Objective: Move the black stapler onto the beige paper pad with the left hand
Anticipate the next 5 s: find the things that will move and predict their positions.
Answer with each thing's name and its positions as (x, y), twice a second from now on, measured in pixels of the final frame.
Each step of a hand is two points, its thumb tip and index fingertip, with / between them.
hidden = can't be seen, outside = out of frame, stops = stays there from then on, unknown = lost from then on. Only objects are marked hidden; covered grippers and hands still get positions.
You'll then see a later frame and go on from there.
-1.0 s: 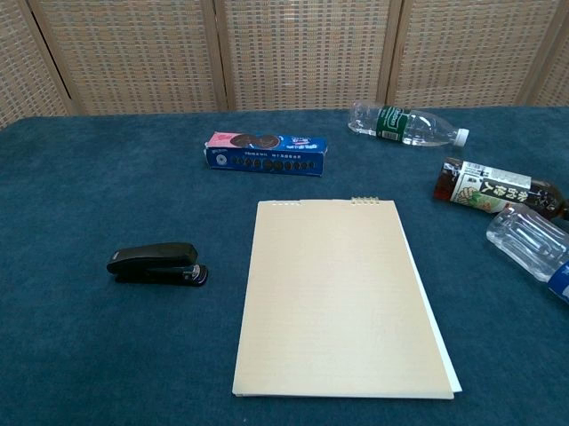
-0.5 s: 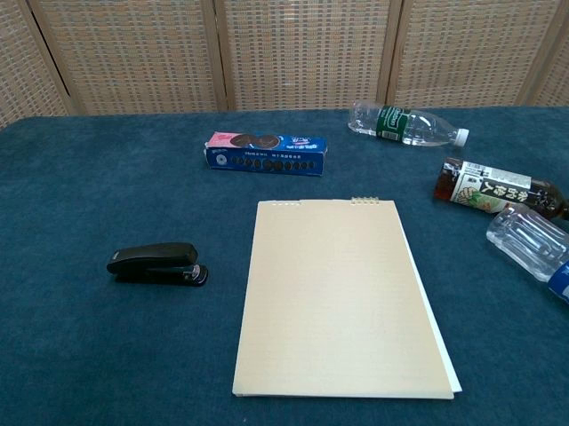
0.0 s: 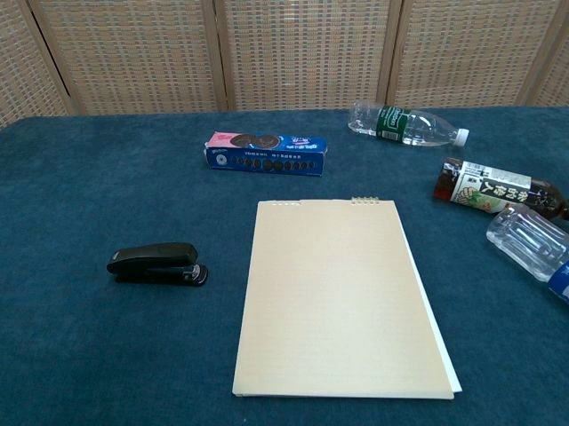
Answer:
black stapler: (157, 264) (157, 264) (157, 264) (157, 264) (158, 264) (171, 253) (226, 220) (290, 226) (322, 261) (317, 267) (317, 267)
left robot hand: outside outside (40, 238)/(71, 165) (120, 264)/(146, 205) (167, 274)/(179, 229) (192, 266)/(194, 238) (242, 227)/(244, 202) (302, 237)/(312, 210) (336, 272)/(359, 235) (304, 252)/(347, 165) (115, 223)/(144, 109)

